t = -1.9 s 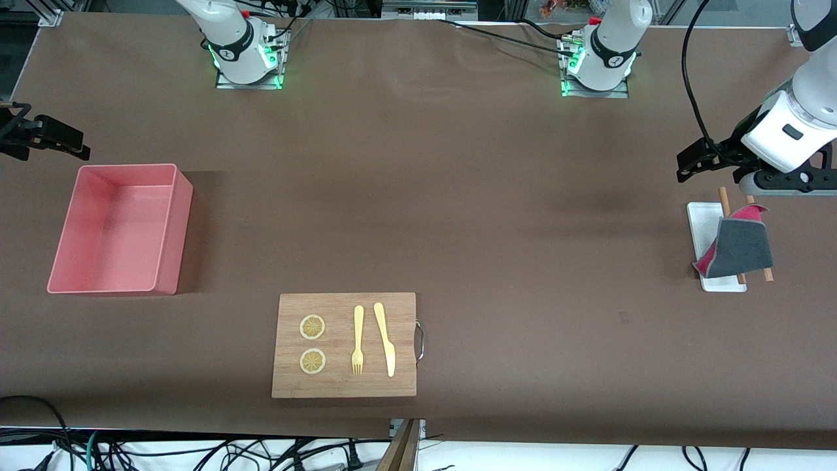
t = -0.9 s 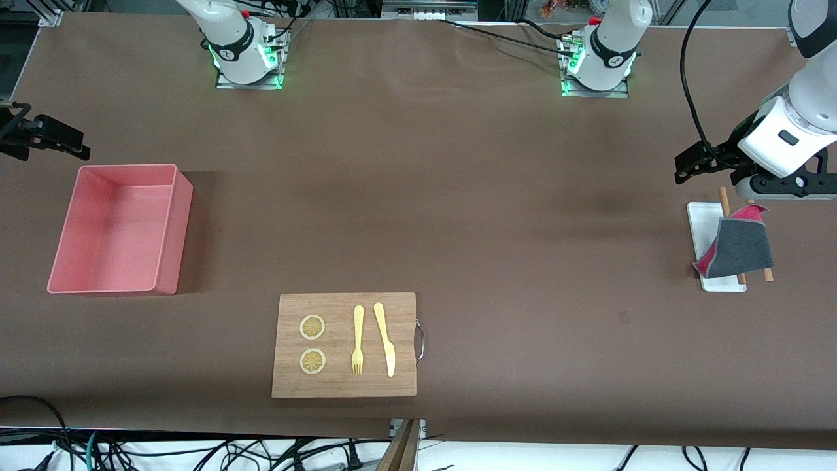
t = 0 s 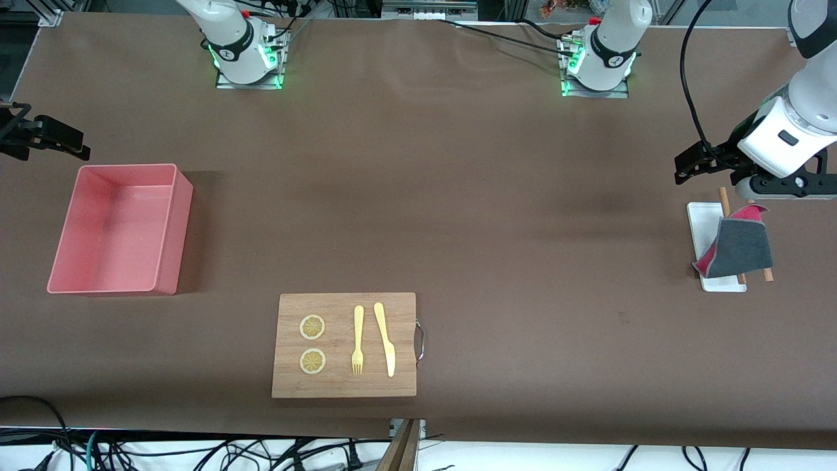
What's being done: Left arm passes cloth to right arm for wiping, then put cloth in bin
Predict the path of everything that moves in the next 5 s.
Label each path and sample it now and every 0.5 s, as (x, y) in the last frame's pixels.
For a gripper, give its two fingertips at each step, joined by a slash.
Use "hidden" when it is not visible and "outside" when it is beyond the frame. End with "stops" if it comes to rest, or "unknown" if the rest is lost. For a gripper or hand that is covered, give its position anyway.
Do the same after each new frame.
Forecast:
robot's left gripper: (680, 178)/(732, 179) (680, 178)/(732, 178) (678, 167)/(729, 170) (690, 153)/(741, 168) (735, 139)/(774, 170) (790, 173)/(815, 211) (778, 181)/(795, 217) (761, 194)/(769, 221) (763, 198)/(770, 218) stops

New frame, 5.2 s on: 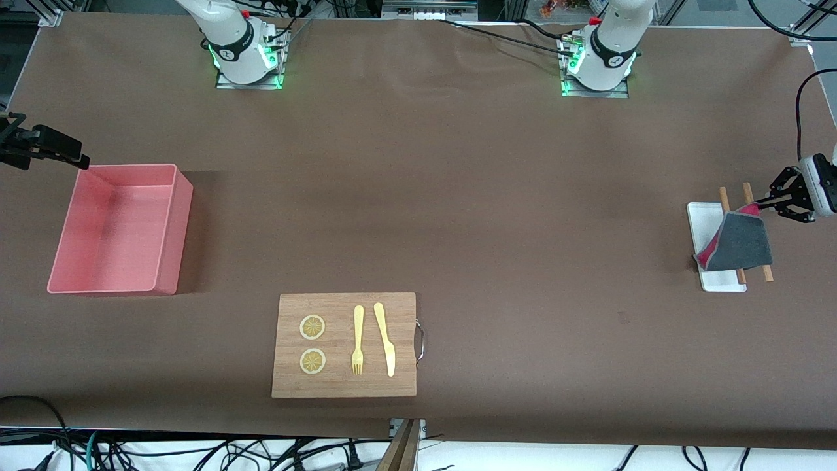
grey and pink cloth: (736, 241) (737, 241) (738, 240) (704, 225) (642, 216) (579, 218) (516, 220) (473, 217) (446, 211) (430, 207) (438, 208)
robot's left gripper: (765, 203)/(767, 209) (770, 207)/(771, 208) (791, 214)/(791, 215) (757, 195)/(757, 196) (693, 171)/(694, 171) (597, 161)/(598, 162) (514, 191)/(515, 192) (470, 178)/(470, 179) (451, 176)/(452, 177) stops
robot's right gripper: (30, 164)/(85, 164) (30, 164)/(85, 164) (31, 164)/(86, 164) (35, 166)/(89, 166) (75, 181)/(125, 177) (151, 199)/(197, 200) (231, 210)/(270, 223) (295, 217)/(330, 237) (332, 214)/(361, 240) (369, 196)/(391, 228) (397, 185)/(414, 222)

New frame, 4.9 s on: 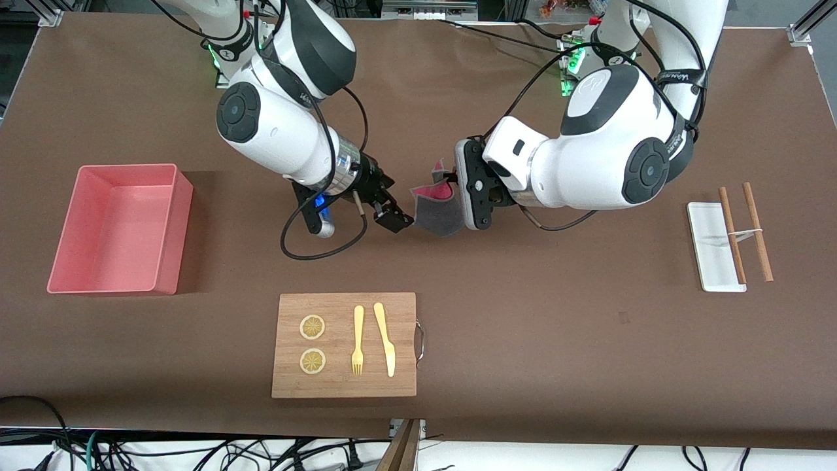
grey and pink cloth: (437, 208) (442, 209) (441, 211) (441, 210) (441, 209) (430, 234) (410, 235) (388, 217) (369, 208) (302, 218) (244, 225)
robot's left gripper: (450, 176)/(451, 177) (450, 176)/(451, 177) (450, 176)/(451, 177) (450, 176)/(451, 177) (450, 176)/(451, 177) (450, 166)/(453, 187) (457, 149)/(465, 198) (558, 152)/(580, 198) (625, 138)/(662, 181) (682, 161)/(740, 185) (684, 173)/(740, 185)
robot's right gripper: (391, 187)/(409, 223) (406, 185)/(421, 222) (415, 183)/(429, 220) (425, 197)/(429, 210) (428, 203)/(428, 203) (423, 207)/(424, 208) (404, 211)/(404, 212) (368, 192)/(368, 192) (332, 187)/(332, 188) (260, 207)/(261, 207) (186, 215)/(186, 215)

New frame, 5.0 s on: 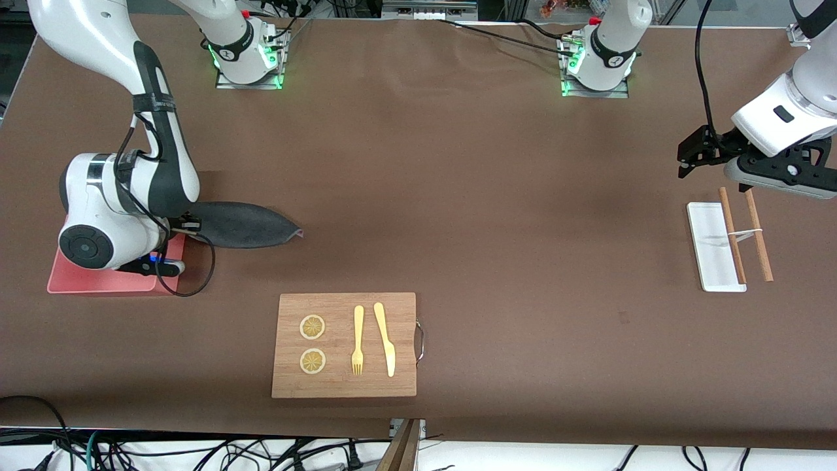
grey and pink cloth: (241, 225) (242, 227) (263, 227) (294, 232) (339, 243) (353, 248) (346, 241) (318, 237) (282, 237) (251, 236) (204, 219)
robot's right gripper: (183, 215)/(184, 215) (193, 229)/(193, 229) (258, 230)/(259, 231) (309, 233)/(310, 234) (369, 234)/(370, 234) (380, 236)/(381, 236) (340, 231)/(340, 231) (280, 229)/(281, 229) (229, 230)/(229, 230) (193, 228)/(194, 228) (164, 212)/(164, 212)

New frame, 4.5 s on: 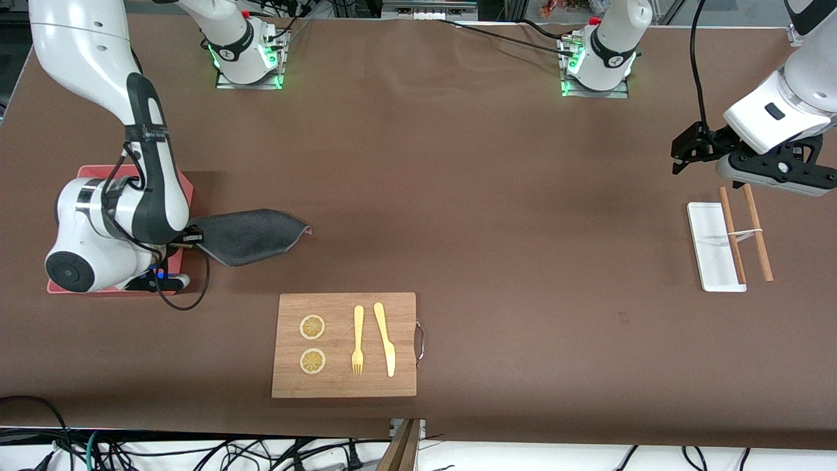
grey and pink cloth: (249, 235) (201, 218) (153, 200) (104, 188) (85, 197) (113, 209) (132, 216) (137, 219) stops
robot's right gripper: (192, 229)/(193, 229) (161, 210)/(161, 210) (114, 178)/(115, 178) (21, 145)/(23, 145) (26, 167)/(27, 167) (65, 186)/(66, 186) (97, 204)/(97, 204) (116, 215)/(117, 215) (134, 224)/(134, 224) (124, 231)/(140, 230) (67, 213)/(110, 209)

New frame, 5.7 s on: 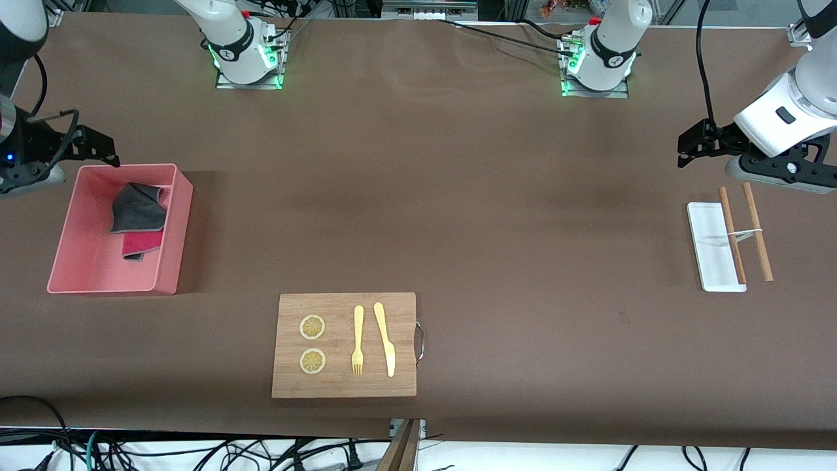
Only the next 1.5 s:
robot's right gripper: (65, 175)/(115, 162) (83, 150)/(136, 145) (32, 144)/(89, 144) (17, 132)/(74, 134)

